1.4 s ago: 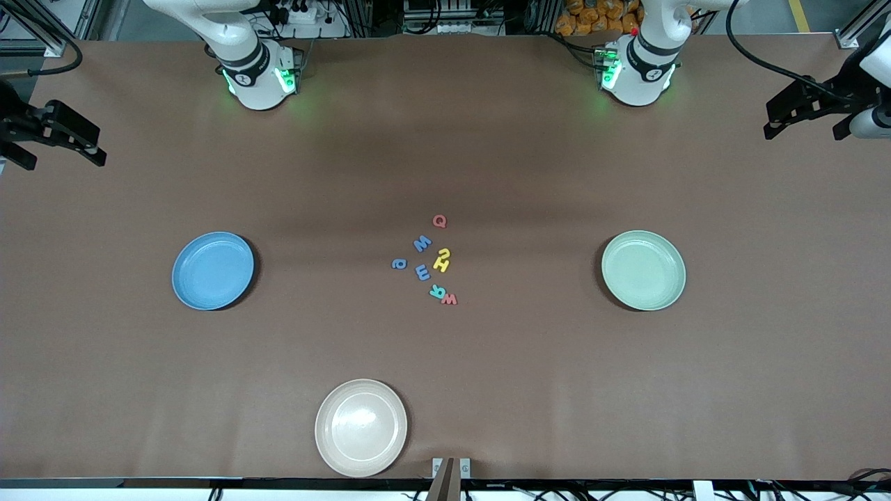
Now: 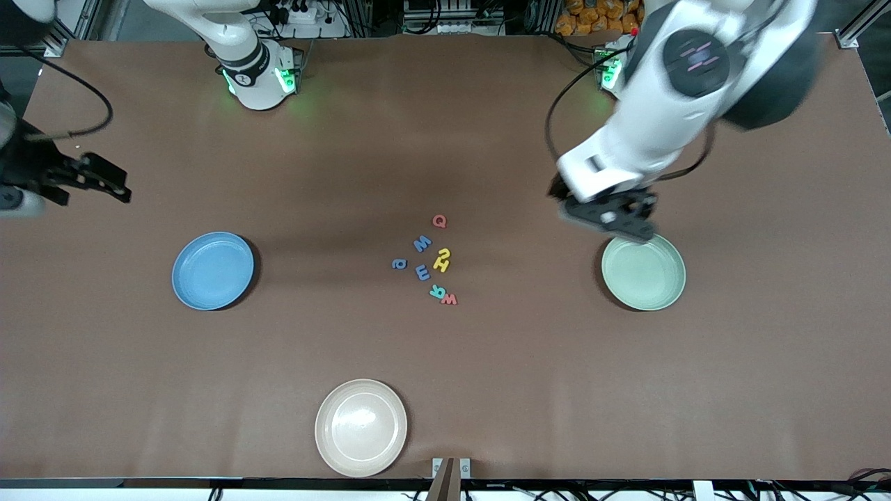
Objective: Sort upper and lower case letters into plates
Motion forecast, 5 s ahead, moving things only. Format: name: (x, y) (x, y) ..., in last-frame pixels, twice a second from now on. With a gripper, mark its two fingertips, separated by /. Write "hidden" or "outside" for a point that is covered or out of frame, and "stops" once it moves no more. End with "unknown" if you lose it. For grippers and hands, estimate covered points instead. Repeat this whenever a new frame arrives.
robot's left gripper: (561, 209)/(612, 225) (478, 224)/(519, 240) (445, 246)/(482, 261) (428, 254)/(461, 267) (427, 259)/(454, 269) (432, 260)/(452, 268) (433, 261)/(450, 268) (433, 264)/(445, 268) (452, 276)/(467, 278) (550, 294)/(565, 293) (606, 285)/(620, 284)
robot's right gripper: (72, 201)/(129, 199) (107, 241)/(157, 240) (141, 267)/(186, 266) (164, 274)/(206, 272) (188, 279)/(228, 275) (243, 277)/(280, 270) (259, 280)/(297, 274) (297, 280)/(335, 273) (322, 285)/(359, 274) (389, 273)/(423, 256) (415, 263)/(447, 246)

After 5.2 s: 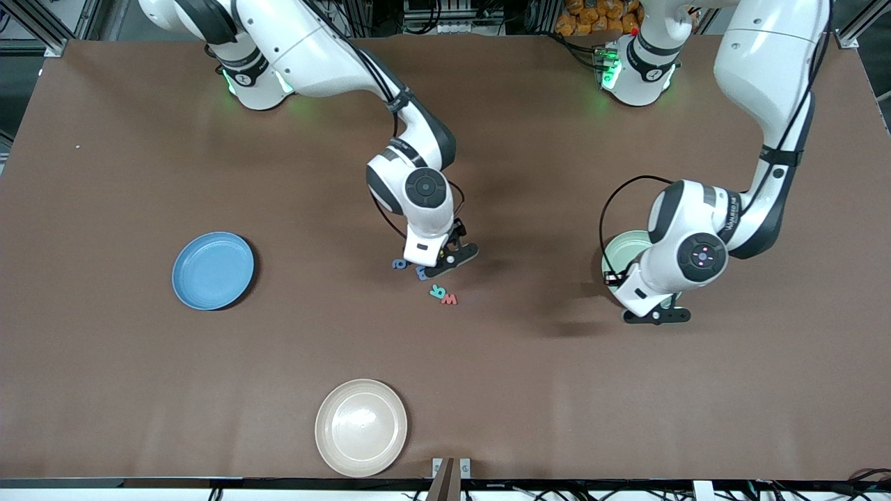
robot's left gripper: (617, 283)/(631, 282) (631, 275)/(645, 275) (634, 273)/(651, 273) (606, 276)/(646, 280) (586, 274)/(627, 281) (578, 272)/(620, 280) (539, 270)/(581, 272) (491, 277)/(529, 264) (456, 295)/(484, 272) (442, 306)/(460, 277) (436, 309)/(450, 277)
robot's right gripper: (420, 259)/(452, 243) (431, 260)/(462, 245) (432, 261)/(463, 246) (430, 259)/(461, 244) (434, 258)/(458, 247) (441, 256)/(450, 252) (434, 271)/(444, 267) (371, 306)/(382, 305) (266, 321)/(279, 321) (203, 308)/(215, 308) (209, 280)/(220, 280)

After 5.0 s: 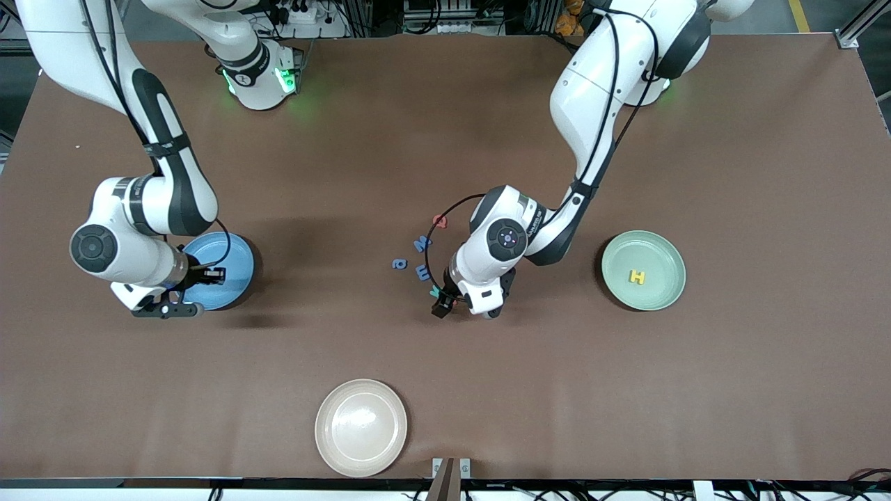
robot's left gripper: (436, 308)/(450, 277) (434, 307)/(445, 280) (433, 306)/(442, 284) (434, 301)/(439, 288) (434, 299)/(438, 288) (434, 299)/(438, 289) (425, 291)/(430, 281) (462, 286)/(471, 277) (554, 276)/(567, 272) (628, 264)/(641, 263) (645, 266)/(658, 265)
robot's right gripper: (208, 281)/(219, 281) (198, 272)/(224, 272) (179, 273)/(216, 272) (212, 276)/(249, 270) (243, 280)/(280, 270) (253, 281)/(290, 269) (262, 283)/(300, 270) (297, 290)/(334, 272) (372, 293)/(404, 269) (414, 301)/(432, 268) (438, 306)/(447, 271)

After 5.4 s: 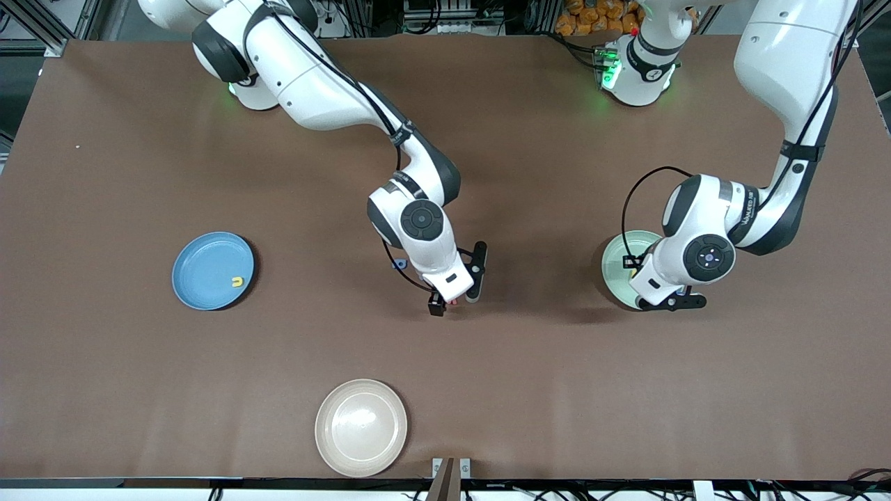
robot's left gripper: (640, 262)/(652, 261) (633, 264)/(664, 262) (651, 257)/(696, 255) (670, 239)/(720, 234) (663, 230)/(715, 226) (646, 221)/(699, 220) (633, 216)/(686, 216) (625, 212)/(677, 213) (624, 212)/(677, 213) (614, 208)/(665, 210) (563, 201)/(614, 205)
robot's right gripper: (442, 307)/(449, 273) (444, 309)/(450, 275) (446, 314)/(453, 280) (446, 315)/(454, 281) (446, 315)/(454, 282) (447, 314)/(457, 281) (448, 313)/(458, 280) (446, 313)/(457, 280) (450, 308)/(456, 290) (447, 305)/(452, 292) (374, 338)/(382, 325)

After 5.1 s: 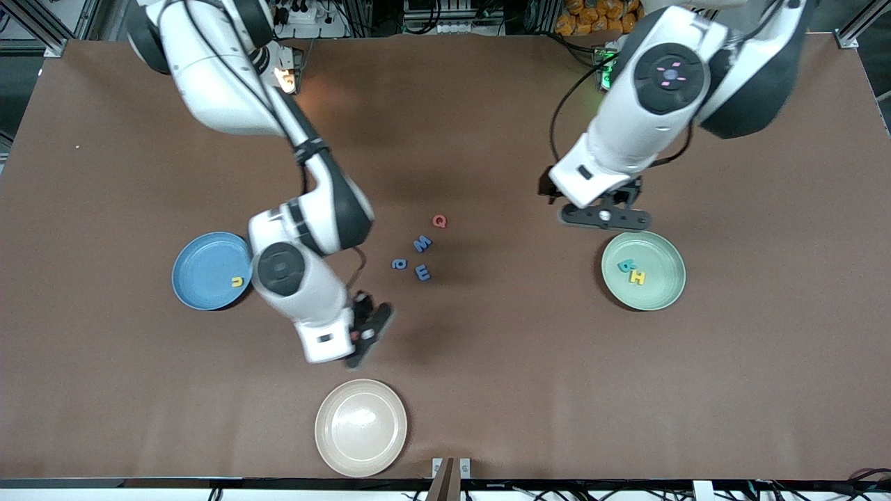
robot's left gripper: (550, 201)/(600, 206) (470, 207)/(513, 217) (429, 214)/(464, 228) (424, 221)/(454, 241) (416, 226)/(443, 245) (414, 229)/(437, 247) (412, 231)/(434, 248) (416, 238)/(431, 249) (417, 243)/(427, 250) (477, 259)/(491, 265) (593, 264)/(608, 267)
robot's right gripper: (352, 344)/(361, 330) (238, 358)/(250, 347) (190, 327)/(203, 317) (181, 293)/(193, 285) (176, 293)/(204, 276) (184, 299)/(217, 276) (193, 299)/(226, 275) (193, 299)/(225, 275) (199, 299)/(232, 276) (225, 300)/(259, 277) (286, 292)/(322, 274)

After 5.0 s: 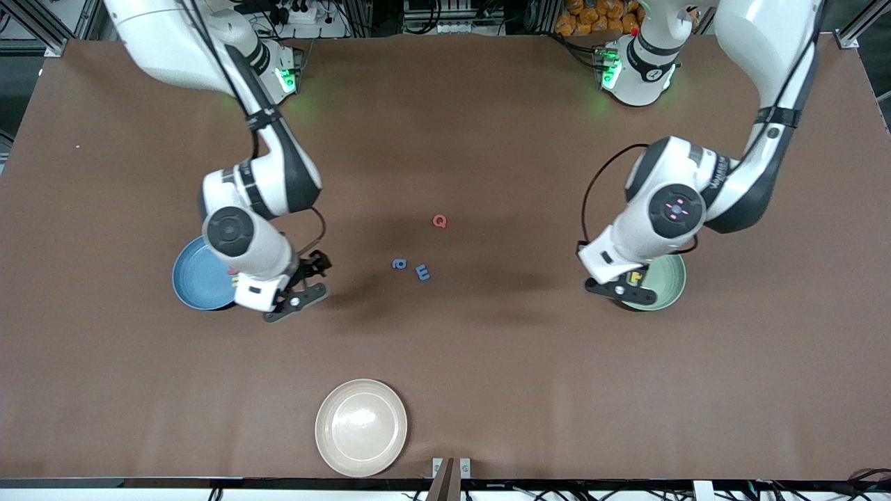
robot's left gripper: (589, 264)/(605, 267) (637, 267)/(652, 268) (631, 268)/(662, 271) (631, 265)/(673, 271) (592, 248)/(636, 259) (593, 235)/(642, 248) (584, 228)/(633, 243) (552, 213)/(600, 230) (525, 201)/(570, 218) (479, 199)/(518, 218) (443, 197)/(469, 226)
robot's right gripper: (283, 293)/(319, 274) (364, 279)/(399, 265) (398, 283)/(432, 270) (406, 281)/(439, 269) (402, 278)/(435, 267) (401, 277)/(434, 266) (403, 277)/(435, 267) (416, 276)/(426, 273) (378, 291)/(390, 289) (284, 304)/(296, 301) (204, 289)/(216, 285)

